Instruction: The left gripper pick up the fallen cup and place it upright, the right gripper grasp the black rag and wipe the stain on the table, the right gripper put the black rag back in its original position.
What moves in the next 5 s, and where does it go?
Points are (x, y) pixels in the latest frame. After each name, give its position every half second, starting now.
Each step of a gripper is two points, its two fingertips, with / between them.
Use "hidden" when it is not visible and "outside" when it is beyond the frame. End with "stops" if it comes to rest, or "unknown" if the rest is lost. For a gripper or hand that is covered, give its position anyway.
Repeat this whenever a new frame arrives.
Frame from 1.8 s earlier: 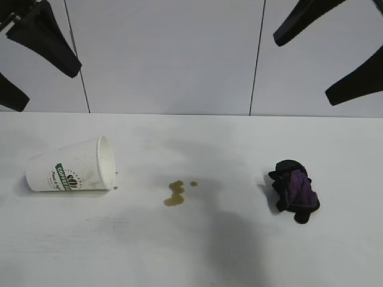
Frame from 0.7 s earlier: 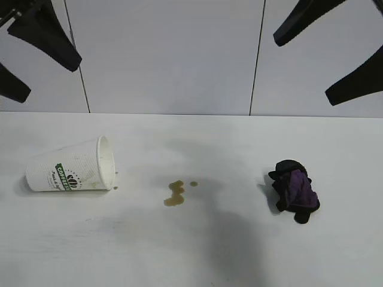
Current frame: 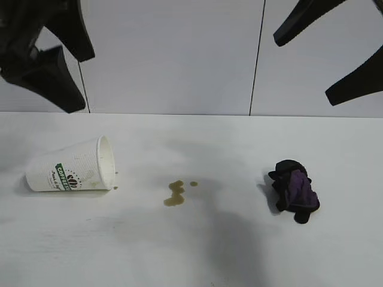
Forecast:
white paper coffee cup: (74, 167) (74, 167) (74, 164) (74, 162) (74, 161) (77, 162) (91, 121) (76, 52) (69, 90) (67, 138) (68, 154)
robot's left gripper: (86, 78)/(72, 113) (96, 125)/(81, 158) (102, 136)/(97, 168) (94, 147)/(87, 179) (101, 150)/(95, 181) (103, 155)/(99, 181) (115, 102)/(122, 125) (75, 4)/(86, 4) (61, 79)/(65, 90) (70, 129)/(74, 148) (67, 134)/(71, 156)

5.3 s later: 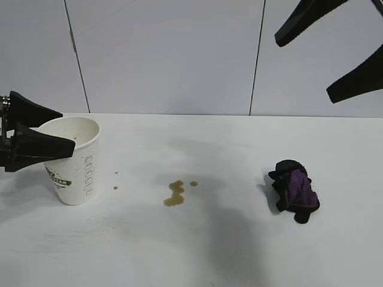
white paper coffee cup: (71, 159) (68, 158) (63, 157) stops
robot's left gripper: (68, 132)/(72, 156) (65, 136)/(70, 160) (44, 159)/(53, 182) outside outside stops
robot's right gripper: (291, 61)/(323, 94) (291, 61)/(323, 94) (291, 61)/(323, 94) (291, 59)/(323, 92) (291, 58)/(323, 90) (292, 62)/(325, 94) (298, 70)/(332, 99) (301, 74)/(335, 102) (333, 111)/(370, 126) (322, 162)/(358, 169) (295, 149)/(327, 157)

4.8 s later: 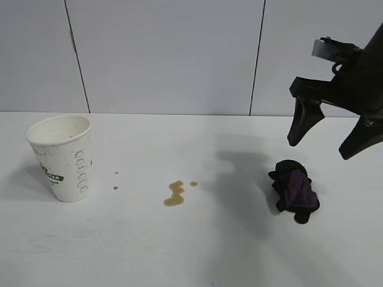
black and purple rag: (294, 190) (294, 190) (299, 183) (264, 139) (166, 148) (149, 189) (206, 181) (206, 198) (179, 194) (241, 187) (275, 185)
robot's right gripper: (303, 148)/(336, 156) (282, 176)/(314, 179) (291, 182)/(303, 183) (263, 137)/(267, 138) (152, 130)/(156, 130) (139, 188)/(143, 187) (200, 176)/(204, 175) (214, 189)/(218, 189) (141, 184)/(145, 184) (242, 183)/(245, 183) (254, 177)/(279, 176)

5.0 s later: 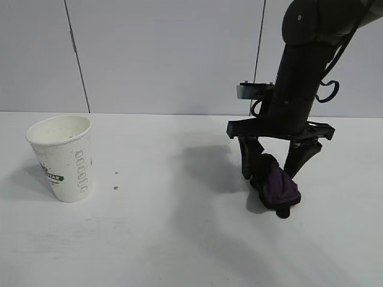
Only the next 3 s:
robot's right gripper: (254, 177)/(279, 176) (290, 120)/(324, 119) outside outside stops

